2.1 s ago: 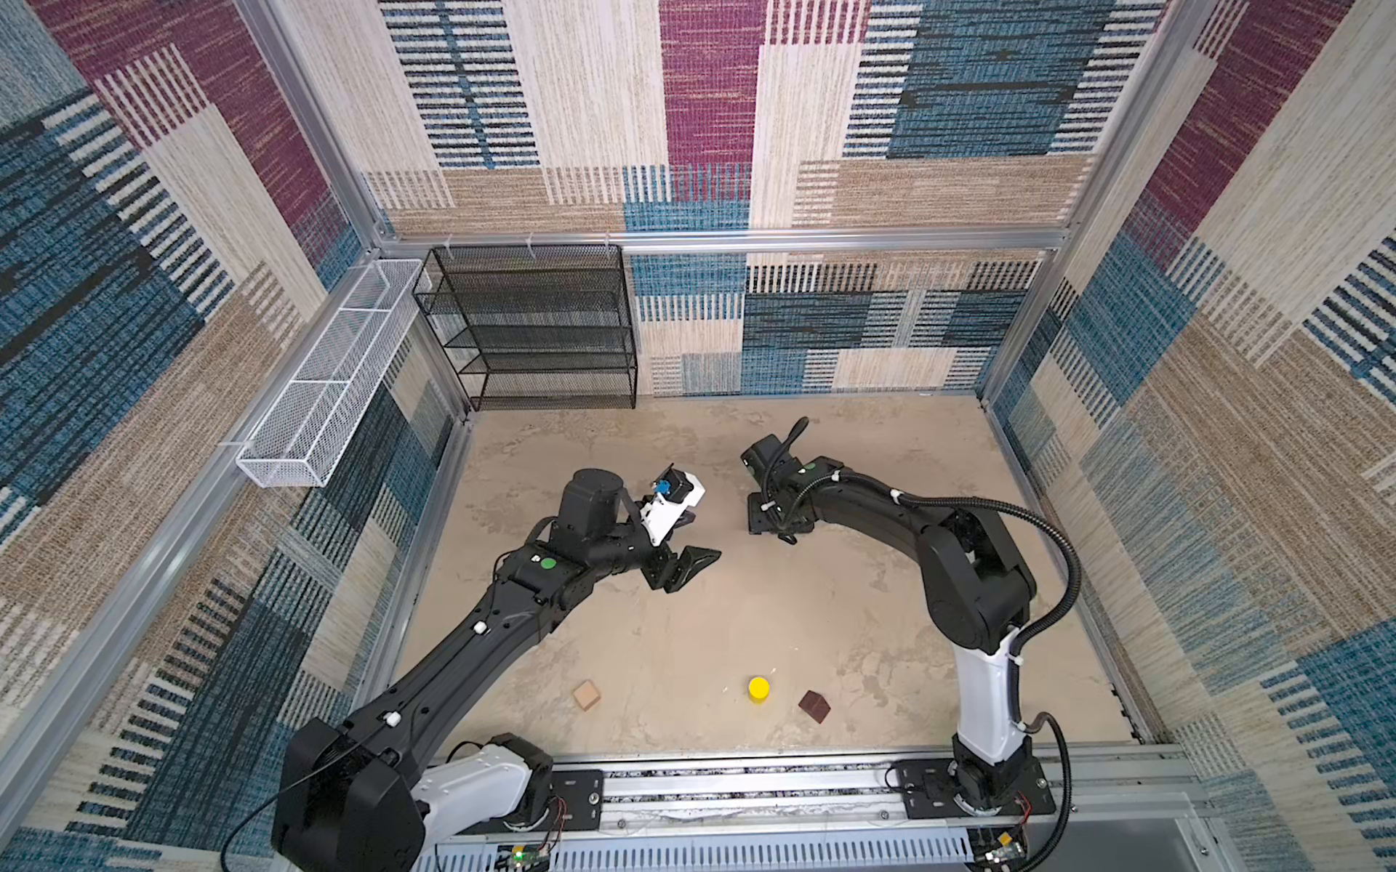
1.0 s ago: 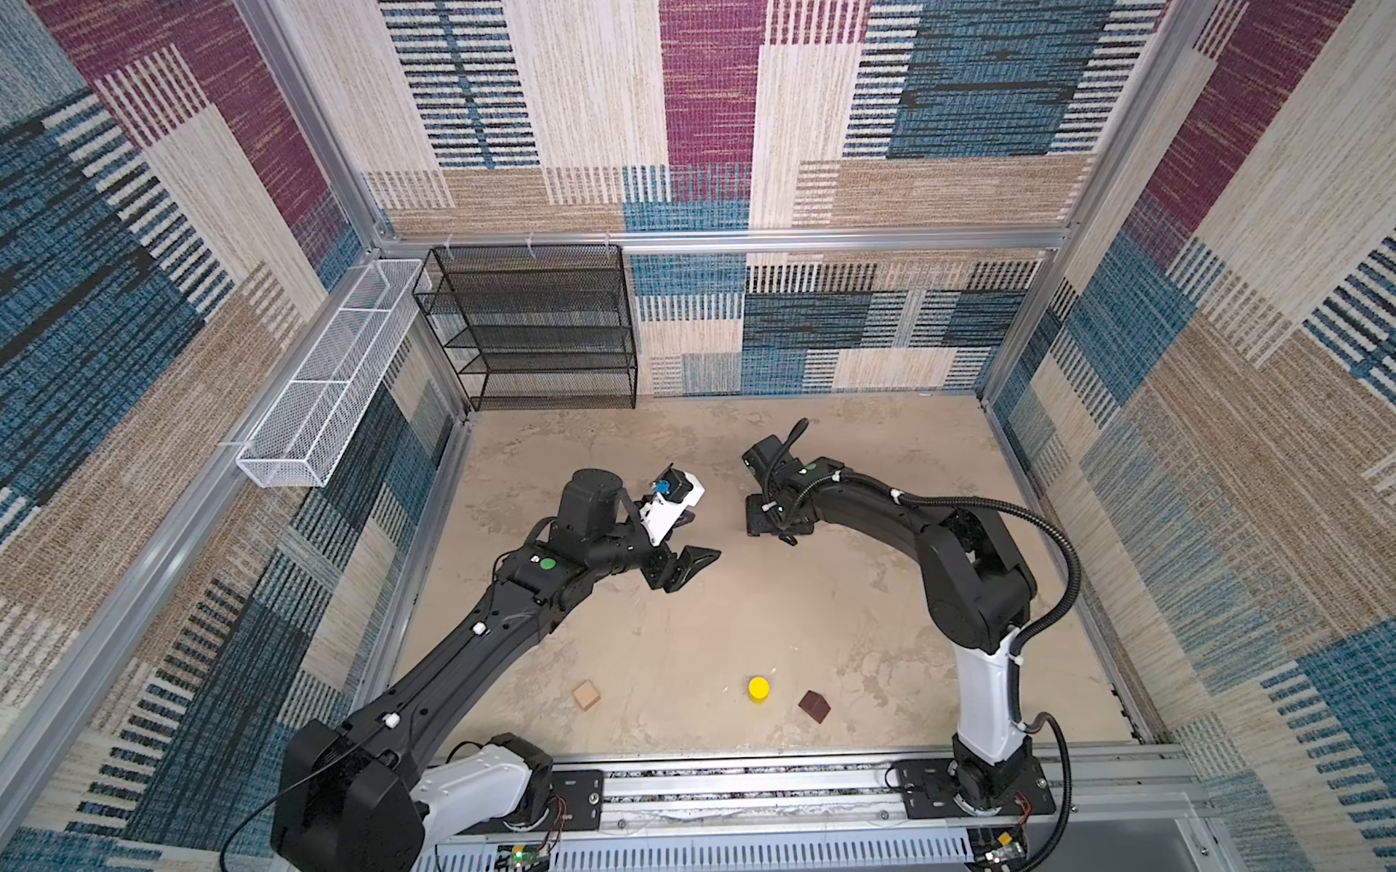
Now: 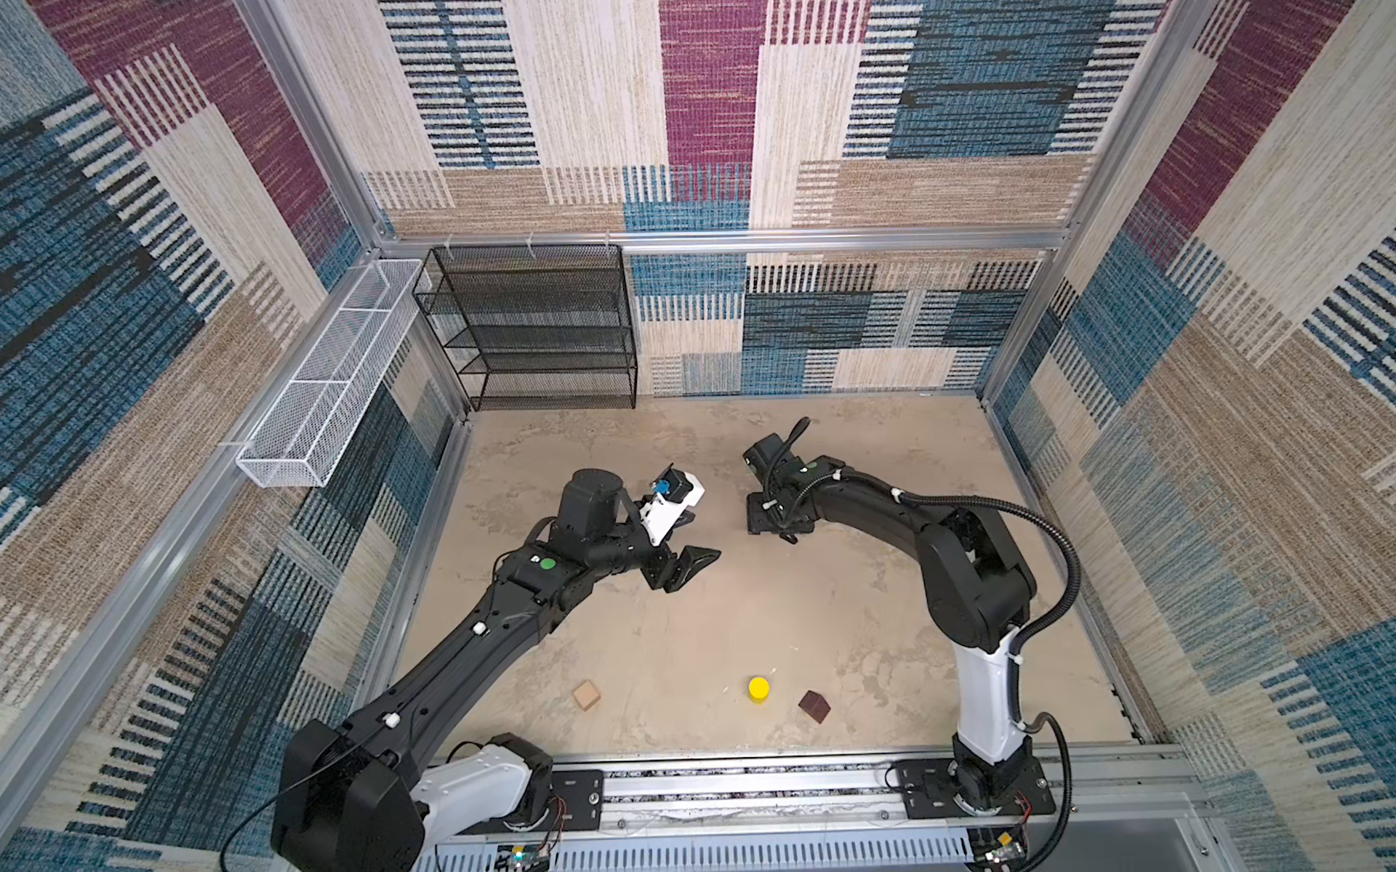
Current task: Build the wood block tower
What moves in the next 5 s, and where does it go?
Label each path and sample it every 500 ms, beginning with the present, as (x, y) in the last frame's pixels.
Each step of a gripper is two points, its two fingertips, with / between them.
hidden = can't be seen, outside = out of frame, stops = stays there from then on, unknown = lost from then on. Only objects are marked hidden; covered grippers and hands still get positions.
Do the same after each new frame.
robot's left gripper: (692, 517)/(717, 553) (692, 518)/(717, 553) (692, 518)/(717, 553) (686, 516)/(713, 551) (670, 499)/(699, 526) (648, 488)/(680, 506) (627, 490)/(656, 496) (607, 492)/(635, 492) (589, 489)/(614, 485) (583, 490)/(609, 485) (574, 487)/(600, 482)
robot's right gripper: (755, 521)/(787, 521) (753, 522)/(789, 521) (745, 520)/(796, 519) (745, 508)/(796, 508) (755, 516)/(805, 518) (760, 529)/(804, 526) (756, 537)/(790, 529) (726, 534)/(755, 522) (680, 520)/(703, 507) (639, 508)/(665, 493) (625, 512)/(650, 499)

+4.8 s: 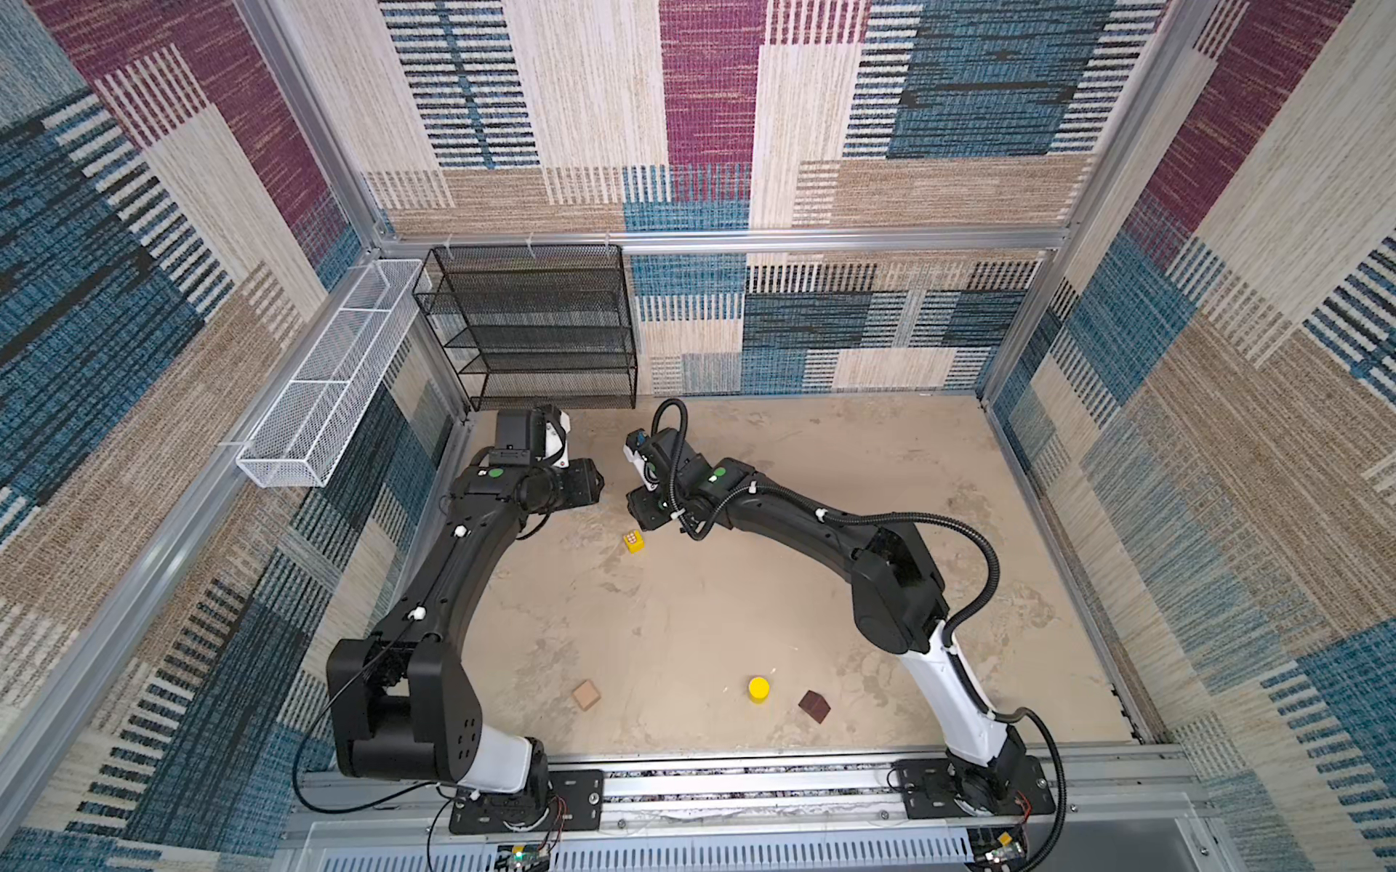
robot's left gripper: (576, 487)/(602, 482) (573, 487)/(599, 481) (576, 487)/(602, 481) (575, 487)/(601, 479) (575, 487)/(601, 479) (574, 487)/(600, 479) (573, 486)/(598, 479) (586, 489)/(610, 482) (654, 461)/(676, 460) (740, 467)/(760, 476) (744, 477)/(763, 494)
robot's right gripper: (630, 508)/(656, 494) (626, 516)/(649, 505) (622, 533)/(644, 521) (625, 537)/(643, 527) (624, 540)/(641, 530) (628, 542)/(642, 533) (626, 525)/(639, 518) (662, 510)/(676, 503) (734, 502)/(750, 497) (820, 505)/(837, 505) (794, 494)/(810, 495)

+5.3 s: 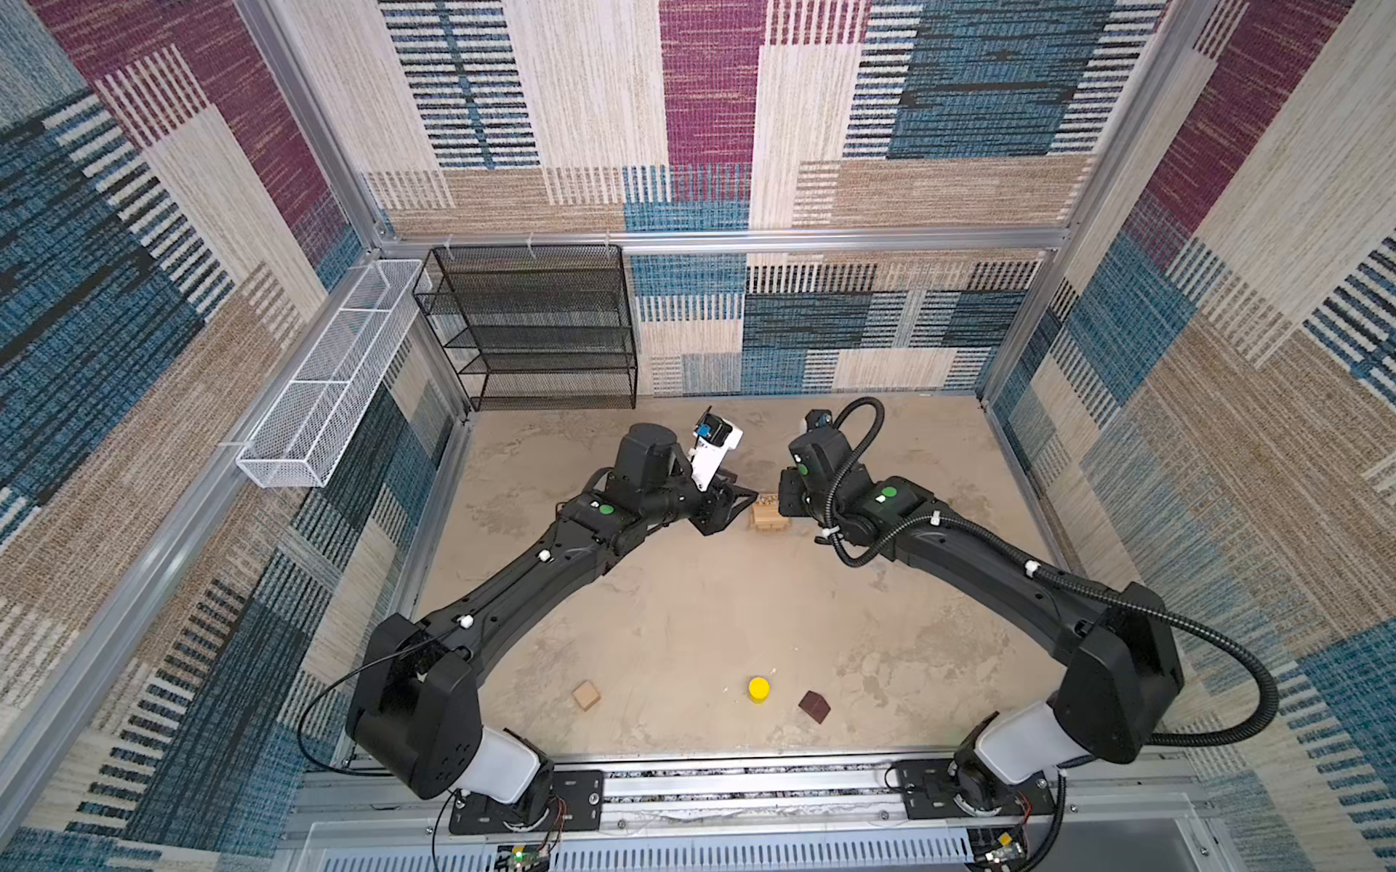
robot's right gripper: (785, 481)/(801, 481) (776, 472)/(792, 471) (774, 489)/(789, 488) (765, 494)/(780, 494) (764, 492)/(778, 492) (765, 497)/(780, 496) (764, 491)/(779, 491) (763, 494)/(777, 494) (764, 496)/(779, 495) (760, 494)/(783, 493) (756, 487)/(788, 486)

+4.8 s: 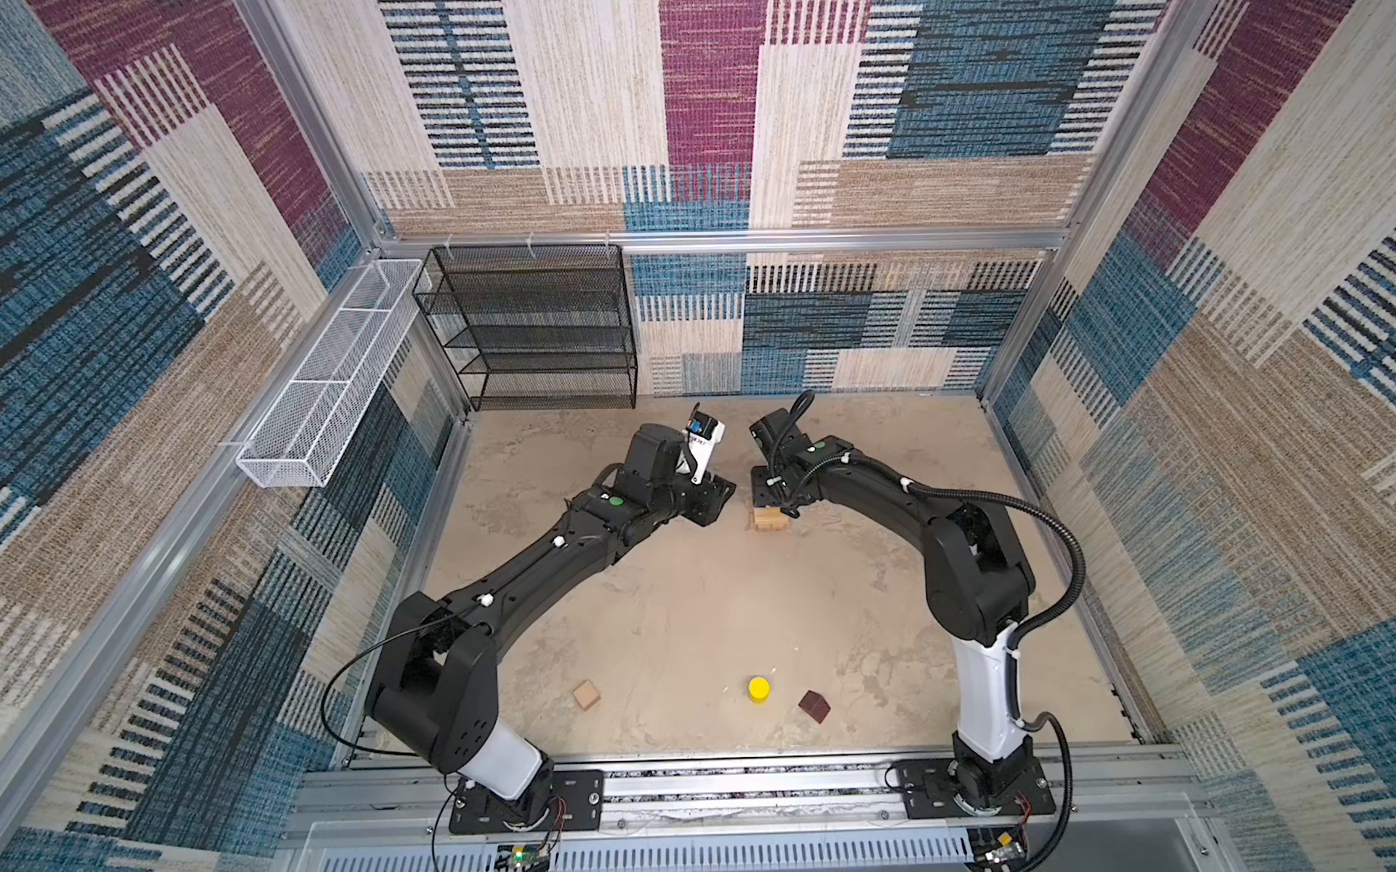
robot's left gripper: (709, 476)/(734, 488) (705, 469)/(730, 481) (691, 459)/(718, 471) (663, 470)/(691, 479) (595, 549)/(625, 552) (572, 582)/(600, 578) (559, 587)/(588, 581) stops
robot's right gripper: (758, 492)/(785, 491) (752, 479)/(792, 479) (758, 503)/(793, 503) (728, 564)/(756, 549) (667, 631)/(685, 601) (622, 682)/(630, 646) (585, 692)/(592, 655) (582, 708)/(594, 671) (578, 708)/(592, 673) (578, 711)/(590, 680) (589, 702)/(598, 680)

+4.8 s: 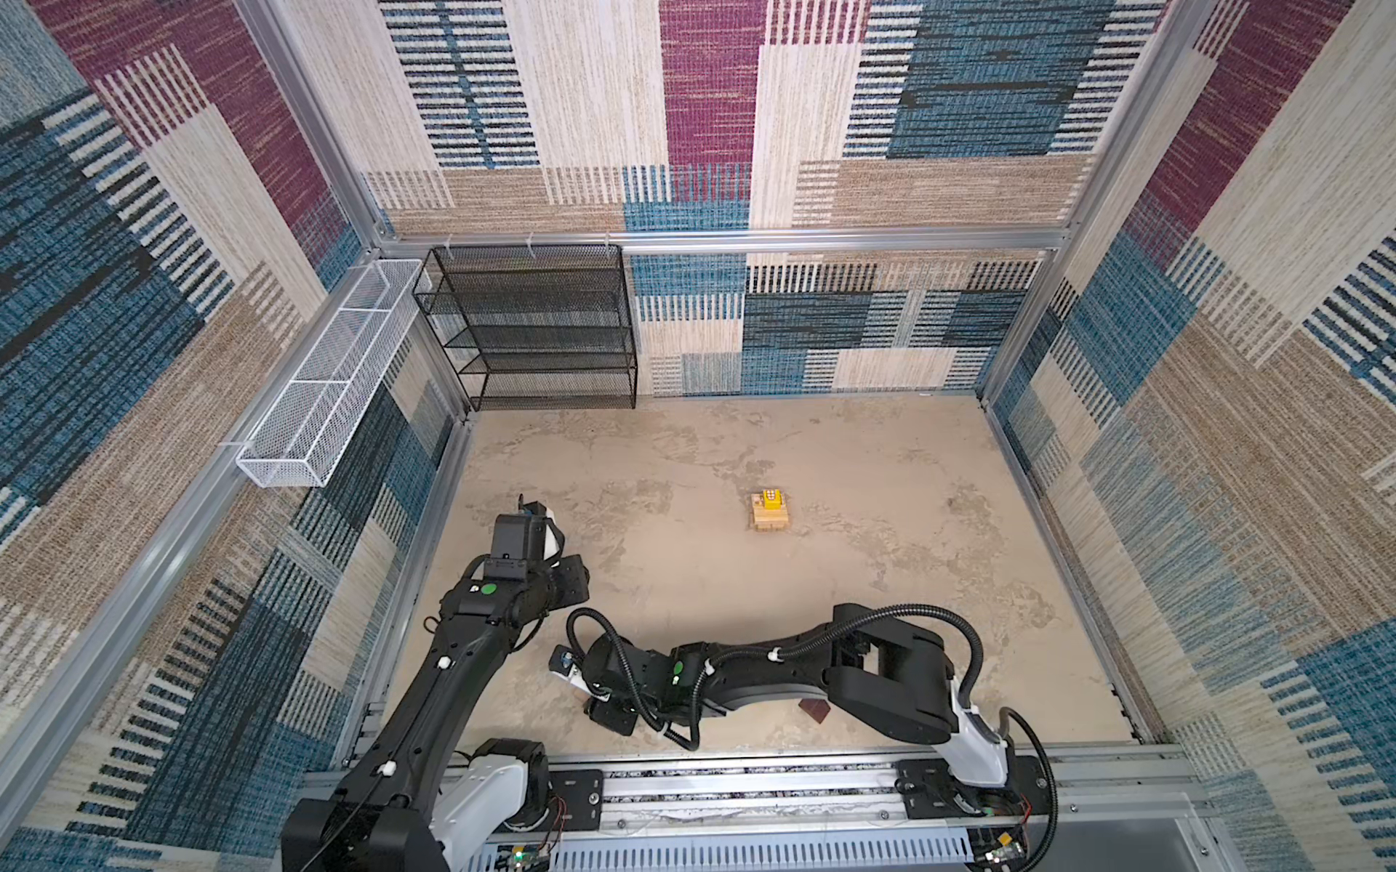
small plain wood block: hidden hidden (602, 691) (620, 677) (653, 646) (697, 599) (746, 545) (763, 530) (772, 525) stops
robot's left gripper: (560, 582)/(586, 575) (563, 585)/(589, 578) (564, 587)/(589, 580) (561, 575)/(585, 569) (579, 548)/(598, 542) (627, 516)/(646, 513) (666, 485)/(684, 486) (677, 492)/(695, 497) (681, 499)/(700, 506) stops
robot's right gripper: (586, 707)/(597, 680) (589, 699)/(597, 681) (594, 694)/(601, 677) (617, 678)/(625, 660) (647, 645)/(657, 629) (684, 596)/(697, 584) (739, 556)/(755, 549) (758, 543)/(773, 538) (766, 538)/(781, 535) stops

